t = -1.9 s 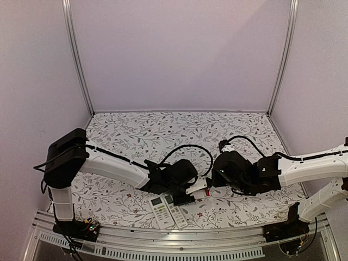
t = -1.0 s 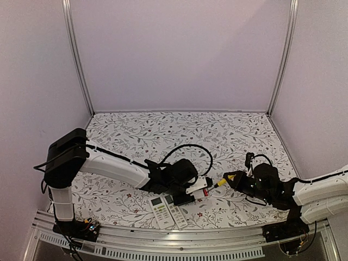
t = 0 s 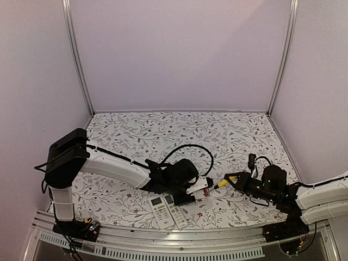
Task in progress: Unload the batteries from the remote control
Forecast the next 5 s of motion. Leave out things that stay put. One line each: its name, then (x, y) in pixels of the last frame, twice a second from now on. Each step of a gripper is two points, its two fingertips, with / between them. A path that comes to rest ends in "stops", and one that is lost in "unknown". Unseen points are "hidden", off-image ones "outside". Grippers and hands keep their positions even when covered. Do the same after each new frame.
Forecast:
yellow-handled screwdriver: (222, 184) (223, 176) (219, 179) (219, 176) (223, 175) (229, 172) (235, 168) (241, 168) (241, 177) (240, 183) (239, 184)
wide white remote: (196, 194) (196, 194) (196, 194) (196, 193) (198, 192) (204, 189) (213, 182) (217, 179) stops
red battery: (207, 192) (207, 192) (207, 192) (203, 198) (208, 203) (214, 205) stops
robot's left gripper: (191, 187)/(193, 200) (191, 187)/(193, 199) (191, 187)/(194, 199) (191, 186)/(193, 198) (191, 185)/(194, 197) (203, 175)/(208, 186) (213, 174)/(218, 183) (208, 171)/(217, 186) (186, 153)/(201, 166) (162, 153)/(176, 160) (151, 139)/(167, 142)
robot's right gripper: (226, 176)/(227, 177) (228, 167)/(229, 169) (223, 171)/(225, 172) (223, 172)/(224, 173) (226, 166)/(227, 168) (237, 157)/(239, 159) (244, 155)/(246, 156) (247, 158)/(249, 159) (250, 165)/(252, 167) (242, 176)/(249, 183) (240, 152)/(255, 163)

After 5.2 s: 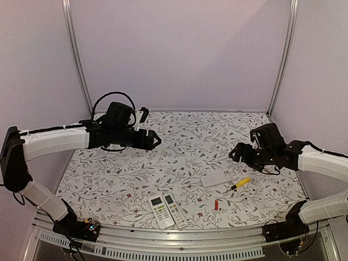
slim white remote: (175, 211) (175, 211) (175, 211) (175, 211) hidden hidden (175, 166) (163, 160) (153, 156) stops
robot's left gripper: (144, 139)/(160, 141) (121, 134)/(136, 136) (117, 139)/(133, 142) (112, 139)/(129, 142) (112, 139)/(129, 142) (112, 139)/(129, 142) (119, 136)/(132, 141) (141, 146)/(141, 151) (146, 145)/(145, 145) stops
robot's right gripper: (229, 155)/(245, 162) (181, 182)/(200, 179) (173, 208)/(190, 203) (174, 219)/(190, 213) (173, 225)/(185, 220) (179, 224)/(188, 220) (184, 207)/(192, 204) (170, 173)/(175, 172) (165, 175)/(166, 174) (164, 177)/(165, 176) (161, 167)/(170, 164)

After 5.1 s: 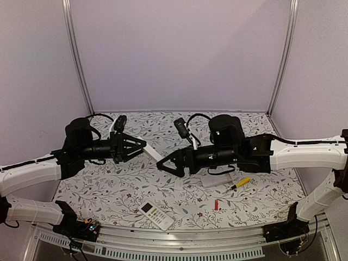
slim white remote: (156, 155) (155, 155) (162, 154) (166, 151) (159, 157) (157, 160) (157, 159) (157, 156) (156, 156) stops
white battery cover: (164, 163) (163, 163) (170, 161) (176, 158) (171, 163) (170, 166) (171, 164) (171, 160) (174, 161) (177, 163) (179, 165)
robot's left gripper: (145, 148)/(145, 144) (144, 147)/(144, 142) (140, 153)/(143, 140) (139, 148)/(142, 144) (144, 151)/(143, 151) (145, 150)/(144, 150) (144, 152)/(144, 151) (143, 151)/(143, 150) (142, 151)/(142, 150) stops
robot's right gripper: (157, 166)/(170, 160) (157, 165)/(166, 160) (161, 164)/(166, 161) (169, 163)/(171, 162) (165, 169)/(166, 169) (168, 169)/(170, 168) (172, 156)/(178, 159) (169, 157)/(172, 159) (174, 157)/(177, 159) (176, 158)/(179, 160) (180, 161)/(181, 161)

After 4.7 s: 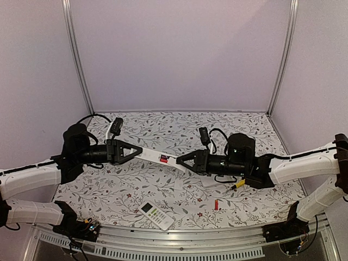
yellow-handled screwdriver: (239, 184) (239, 184) (239, 184) (239, 184) (239, 184) (239, 184) (239, 184) (239, 184) (237, 184) (227, 169) (217, 155)
slim white remote: (155, 157) (153, 157) (148, 166) (155, 177) (163, 186) (164, 191) stops
white battery cover: (177, 164) (180, 166) (191, 166) (187, 176) (184, 184) stops
robot's left gripper: (141, 151)/(141, 150) (139, 152)/(139, 151) (135, 161)/(136, 160) (140, 172)/(141, 171) (156, 177)/(157, 177) (155, 182)/(160, 181) (139, 168)/(153, 170) (131, 158)/(146, 159) (130, 158)/(145, 159) (139, 160)/(153, 165) (158, 154)/(168, 156)
robot's right gripper: (178, 159)/(180, 161) (181, 162)/(181, 162) (192, 161)/(192, 161) (188, 166)/(193, 168) (191, 163)/(205, 166) (215, 165)/(234, 172) (238, 171)/(256, 181) (241, 178)/(255, 184) (236, 179)/(247, 183) (239, 180)/(242, 181) (226, 156)/(228, 158)

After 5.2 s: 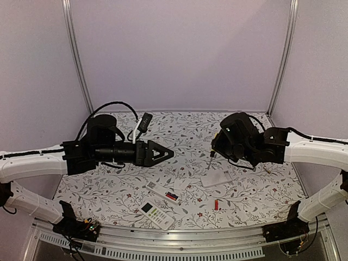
yellow-handled screwdriver: (213, 150) (201, 144) (189, 138) (184, 136) (185, 143) (186, 151) (189, 161) (193, 159) (197, 156) (201, 157) (202, 160)
robot's left gripper: (165, 154)/(173, 154) (176, 163)/(183, 163) (180, 161)/(184, 161) (182, 160)/(184, 160) (182, 160)/(182, 160) (175, 172)/(175, 172) (173, 182)/(173, 182) (173, 183)/(173, 183) (160, 167)/(166, 176) (155, 170)/(165, 175) (155, 179)/(165, 183)
robot's right gripper: (214, 142)/(216, 144) (187, 129)/(190, 131) (185, 128)/(188, 130) (184, 129)/(187, 131) (180, 127)/(191, 133) (194, 133)/(211, 137) (194, 150)/(200, 148) (195, 153)/(196, 152) (203, 148)/(204, 148) (208, 148)/(210, 148) (209, 151)/(211, 151)

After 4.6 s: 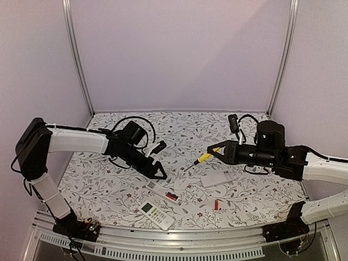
yellow-handled screwdriver: (202, 158) (202, 161) (202, 161) (204, 161) (208, 161) (208, 168) (204, 178) (202, 178) stops
slim white remote: (163, 192) (164, 192) (164, 193) (164, 193) (166, 193) (173, 195) (176, 195) stops
robot's left gripper: (156, 173)/(166, 177) (154, 181)/(163, 186) (151, 188)/(160, 197) (149, 188)/(158, 198) (154, 194)/(158, 200) (166, 193)/(169, 200) stops
robot's right gripper: (209, 149)/(210, 149) (209, 152)/(211, 152) (209, 152)/(211, 152) (210, 153)/(212, 153) (214, 152)/(216, 152) (213, 160)/(215, 161) (209, 168)/(212, 169) (206, 169)/(209, 170) stops

